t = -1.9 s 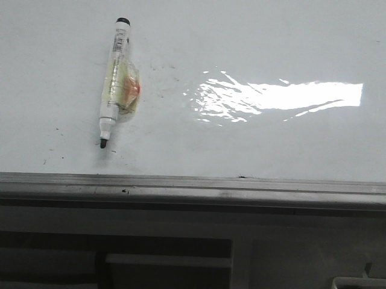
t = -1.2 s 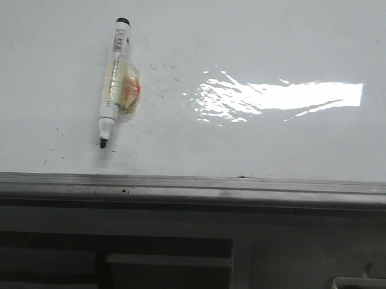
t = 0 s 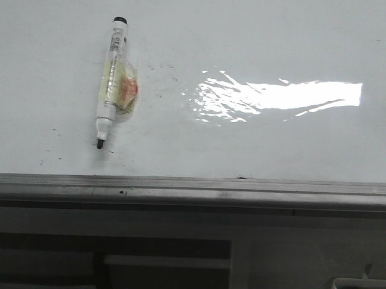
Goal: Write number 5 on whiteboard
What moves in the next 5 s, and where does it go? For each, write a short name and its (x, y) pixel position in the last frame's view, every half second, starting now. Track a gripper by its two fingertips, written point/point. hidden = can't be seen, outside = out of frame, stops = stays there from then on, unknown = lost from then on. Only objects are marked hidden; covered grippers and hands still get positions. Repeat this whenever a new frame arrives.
white marker with taped red magnet: (118, 83) (118, 83) (118, 83) (118, 83) (123, 71) (129, 55) (132, 55) (134, 57) (136, 55) (155, 37) (181, 20)
left gripper: outside outside (99, 100)/(57, 106) (112, 117)/(79, 120) (105, 120)/(82, 107) (91, 118)/(78, 87) (91, 120)/(81, 82) (93, 120)/(84, 81) (96, 117)/(86, 77) (96, 81)/(86, 48) (95, 53)/(86, 25)
right gripper: outside outside outside outside outside outside outside (134, 38)/(163, 32) (112, 62)/(142, 53) (137, 40)/(160, 32) (156, 23)/(175, 15)

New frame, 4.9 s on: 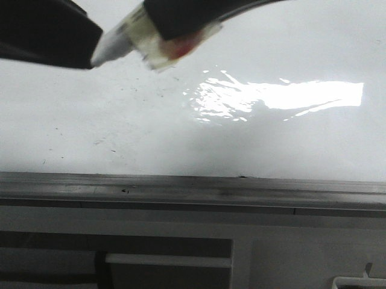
white marker with taped red magnet: (171, 23) (224, 7) (252, 17) (256, 56) (280, 75) (296, 94) (261, 87) (268, 36) (264, 29) (256, 34) (255, 41)
right gripper: (156, 23)/(175, 15) outside (242, 20)/(255, 16) (245, 56)/(257, 51) (271, 74)/(283, 67) (289, 92)/(300, 85) (252, 85)/(264, 78) (259, 33)/(271, 27) (254, 25)/(266, 20) (246, 30)/(258, 24) (245, 38)/(257, 32)

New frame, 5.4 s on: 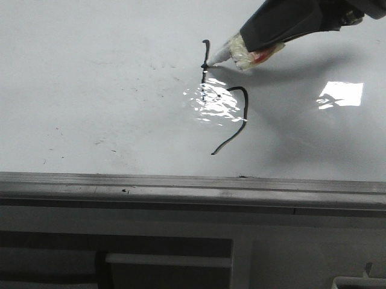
white marker with taped red magnet: (255, 45) (282, 45) (304, 34) hidden (121, 7) (125, 13) (125, 29) (124, 44) (128, 50) (124, 47) (125, 43)
left gripper: outside outside outside outside (29, 43)/(39, 12) (104, 79)/(80, 36) (121, 107)/(95, 54) (122, 127)/(101, 66) (130, 122)/(107, 65) (131, 119)/(107, 65) (140, 108)/(110, 70)
right gripper: (245, 42)/(257, 36) (271, 41)/(283, 35) (296, 30)/(307, 24) outside (136, 1)/(157, 0) (134, 6)/(157, 0) (124, 25)/(149, 17) (115, 45)/(142, 35) (117, 54)/(144, 42) (100, 73)/(142, 58) outside

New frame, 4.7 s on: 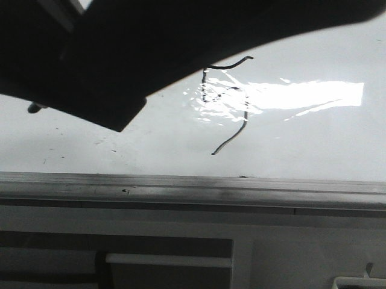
white marker with taped red magnet: (122, 43) (127, 42) (123, 45) (119, 49) (115, 52) (118, 66) (120, 80) (121, 85) stops
left gripper: (133, 116)/(107, 63) (144, 104)/(112, 75) (142, 101)/(113, 84) (140, 99)/(114, 93) (138, 96)/(115, 101) outside outside outside outside outside outside

